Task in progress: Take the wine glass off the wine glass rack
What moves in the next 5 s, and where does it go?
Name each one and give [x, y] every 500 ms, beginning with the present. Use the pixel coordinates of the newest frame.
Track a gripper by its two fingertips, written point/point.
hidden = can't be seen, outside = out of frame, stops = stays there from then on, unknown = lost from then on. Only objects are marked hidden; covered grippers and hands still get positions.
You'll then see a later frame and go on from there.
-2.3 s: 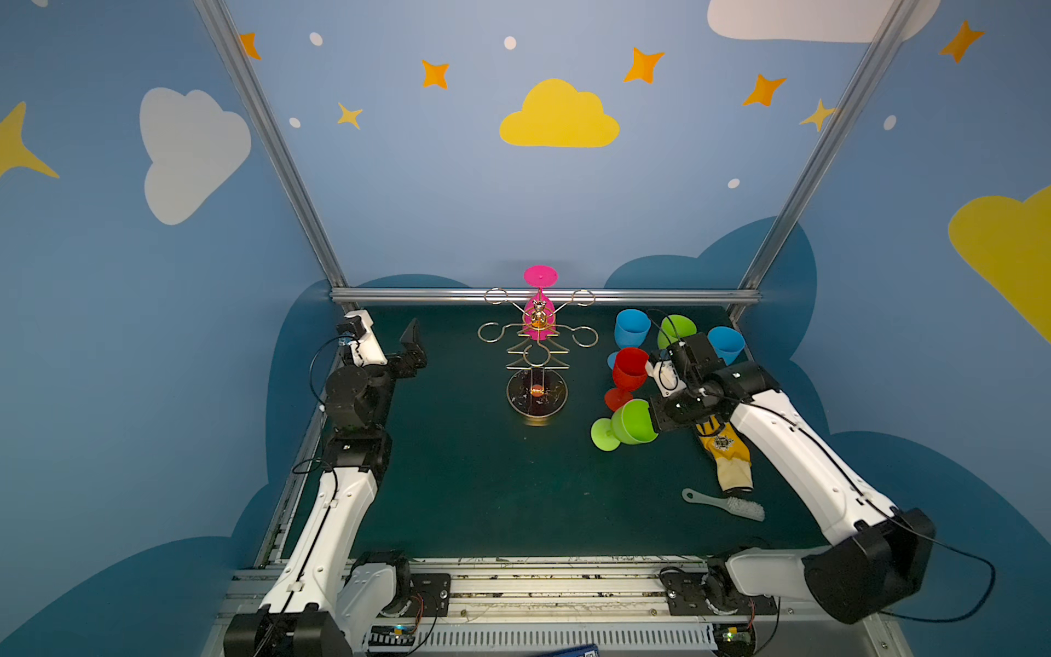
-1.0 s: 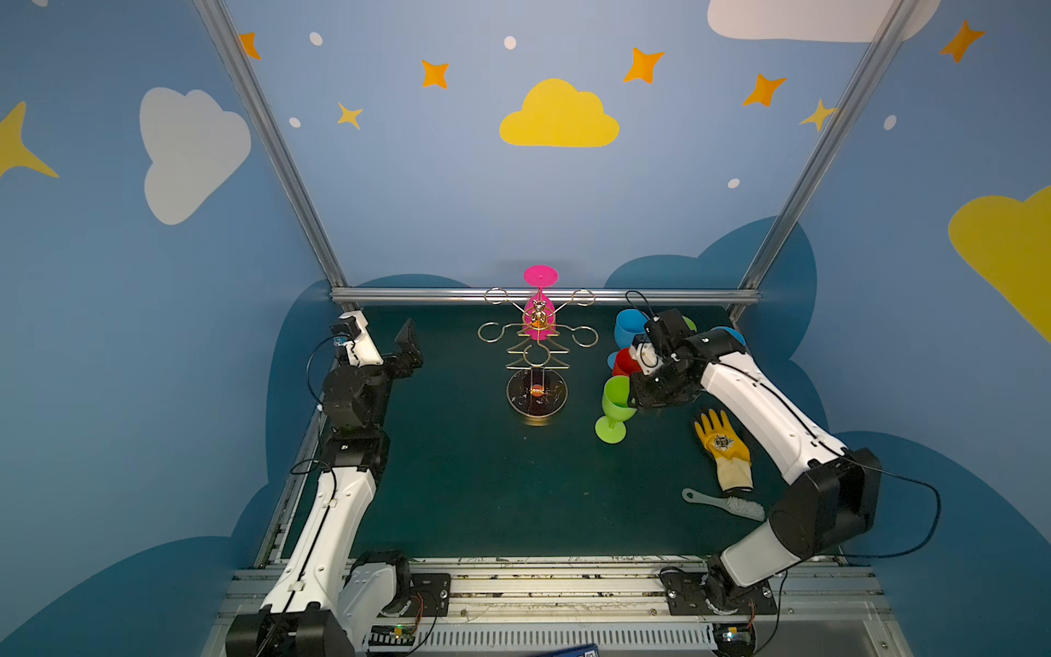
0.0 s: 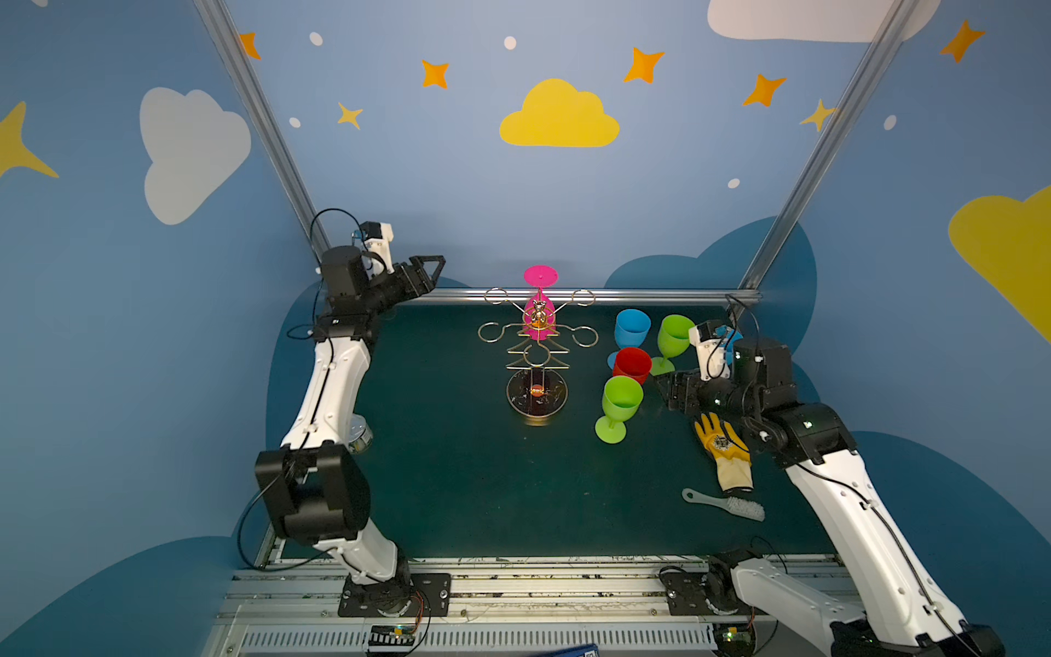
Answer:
left gripper: [443, 263]/[442, 256] [478, 266]/[477, 259] [513, 269]/[512, 263] [533, 271]/[533, 265] stops
right gripper: [660, 391]/[659, 378] [663, 397]/[661, 383] [666, 404]/[664, 389] stops

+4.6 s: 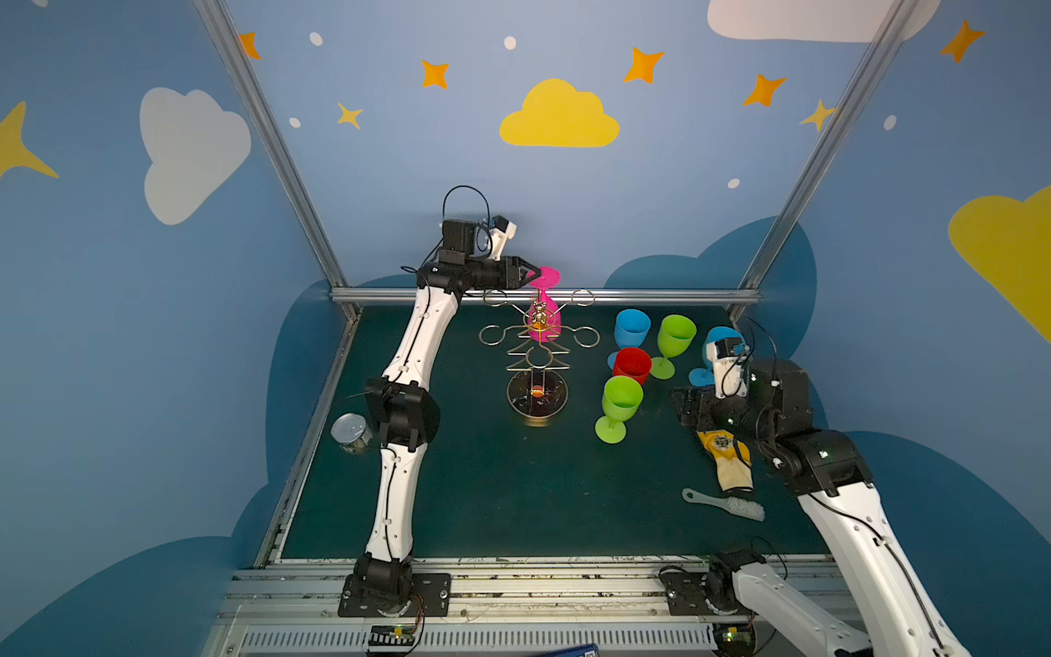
pink wine glass: [545, 306] [548, 307] [542, 308] [543, 311] [544, 312] [544, 312] [544, 311] [545, 306] [543, 294] [539, 287] [535, 283]

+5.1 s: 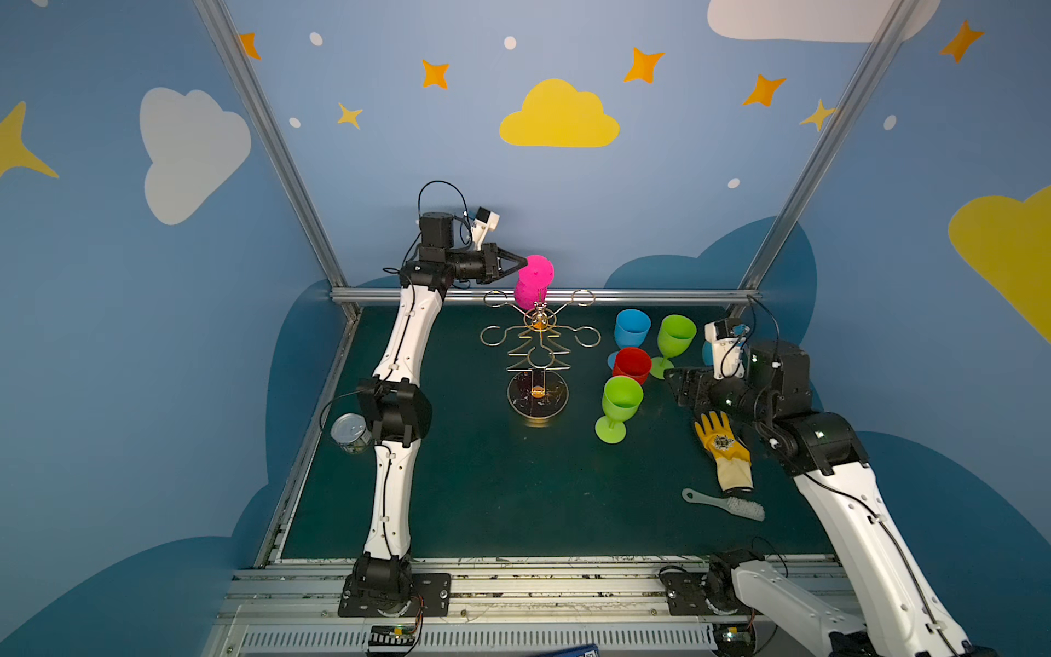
pink wine glass: [534, 283] [535, 286] [545, 287] [542, 289] [540, 291] [542, 295] [546, 297] [547, 299] [554, 293] [563, 286] [567, 268]
left gripper: [527, 263]/[527, 260] [529, 266]/[529, 263] [540, 268]/[540, 264] [535, 269]/[535, 266] [534, 269]/[534, 266] [535, 273]/[535, 270] [539, 277]/[539, 274] [542, 278]/[542, 274] [548, 272]/[548, 269] [555, 266]/[555, 262] [557, 248]/[557, 245]
right gripper: [668, 388]/[665, 373] [673, 389]/[670, 373] [681, 397]/[675, 374] stops

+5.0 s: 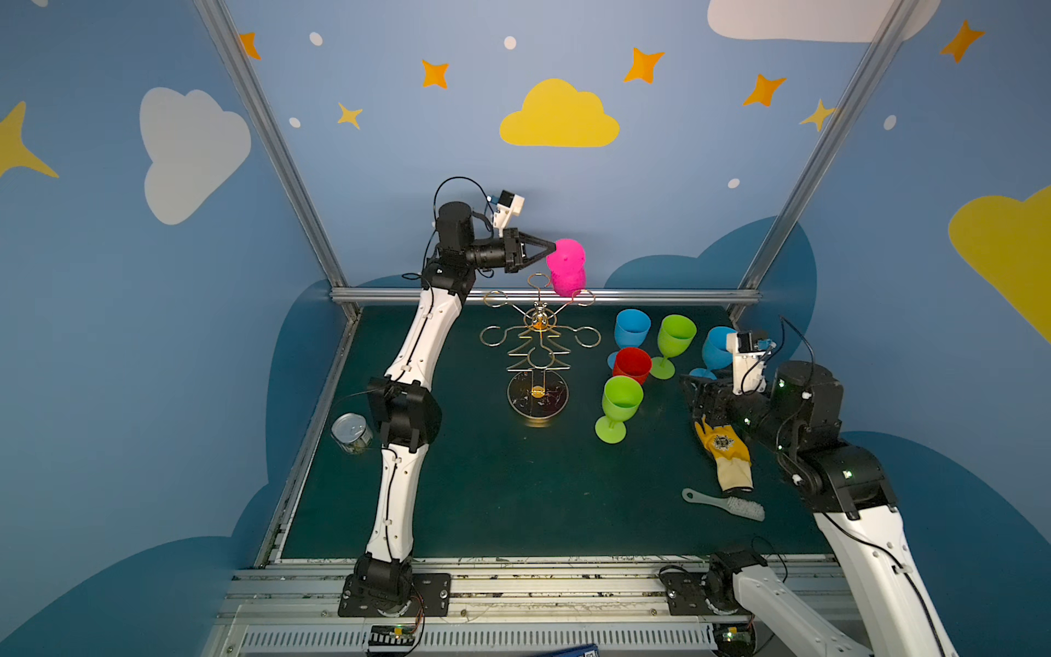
pink wine glass: [567, 268] [555, 250] [539, 227] [529, 249] [523, 278] [523, 299] [531, 308] [534, 312] [540, 310] [564, 314] [592, 339]
left gripper: [557, 248]/[557, 245] [540, 230]/[540, 227] [519, 207]/[519, 204] [506, 228]/[506, 225] [499, 258]/[499, 254] [499, 280]/[499, 276] [507, 290]/[507, 285] [513, 292]/[513, 287] [513, 289]/[513, 281] [511, 287]/[507, 274] [524, 315]/[506, 290]
right gripper: [685, 402]/[678, 376] [681, 397]/[675, 373] [672, 378]/[665, 353] [629, 347]/[645, 317] [589, 339]/[608, 296] [546, 340]/[568, 291] [530, 339]/[546, 287] [522, 341]/[533, 292] [524, 341]/[537, 294] [550, 349]/[565, 309] [580, 364]/[606, 338]

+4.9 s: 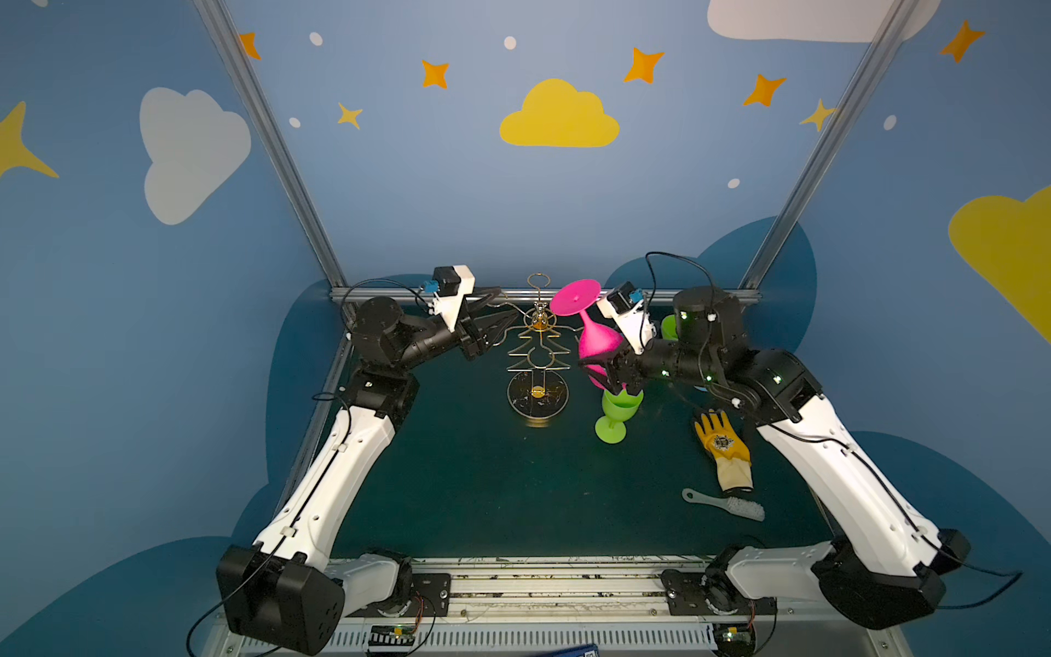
pink wine glass: [593, 337] [587, 347] [576, 350] [572, 350] [564, 345] [557, 339] [557, 338] [560, 337] [573, 376] [585, 416] [598, 455]
left gripper: [519, 314]/[501, 291] [540, 320]/[525, 291] [542, 323]/[536, 301] [545, 321]/[537, 307] [529, 319]/[522, 306] [512, 316]/[507, 306] [511, 315]/[506, 306] [514, 315]/[509, 306] [488, 324]/[484, 308] [463, 333]/[460, 311] [437, 342]/[435, 314]
right gripper: [581, 363]/[606, 337] [574, 368]/[602, 342] [563, 369]/[591, 346] [564, 370]/[591, 346] [585, 361]/[609, 337] [605, 353]/[627, 327] [600, 349]/[615, 330] [590, 345]/[596, 335] [600, 377]/[607, 374] [611, 410]/[618, 413] [622, 442]/[629, 452]

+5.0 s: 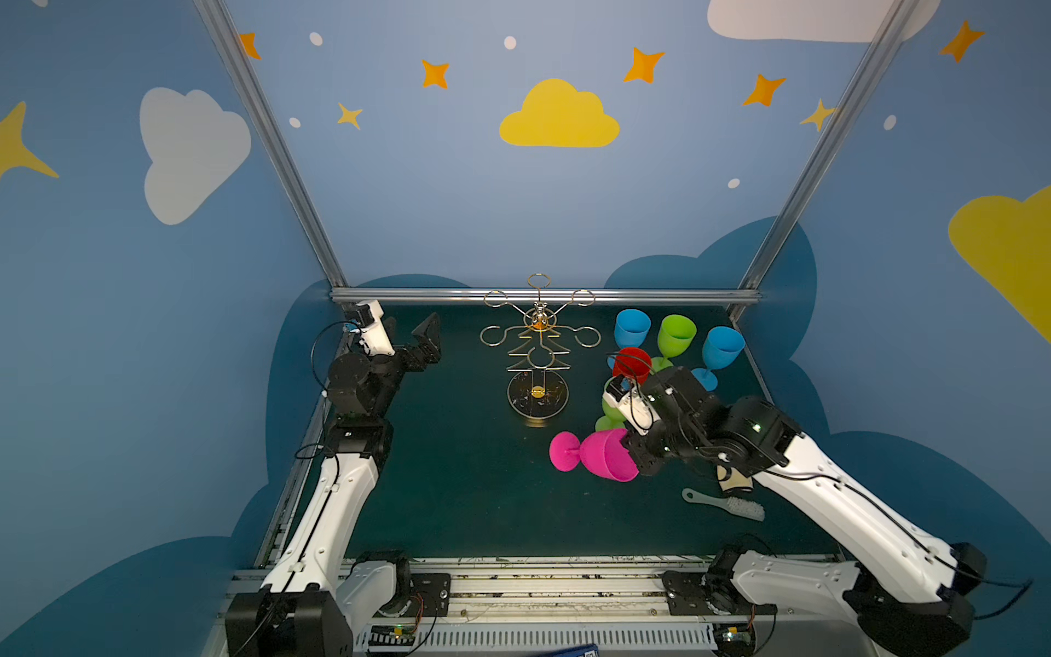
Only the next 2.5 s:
pink wine glass: [598, 455] [587, 458] [577, 454] [578, 447] stops
left gripper: [437, 342]/[435, 314] [433, 340]/[430, 314] [431, 340]/[428, 316] [428, 343]/[423, 320] [436, 381]/[433, 361] [442, 424]/[440, 405]
right gripper: [622, 442]/[629, 452] [593, 441]/[600, 450] [582, 435]/[590, 440] [595, 424]/[602, 417] [649, 421]/[648, 403] [670, 427]/[673, 409]

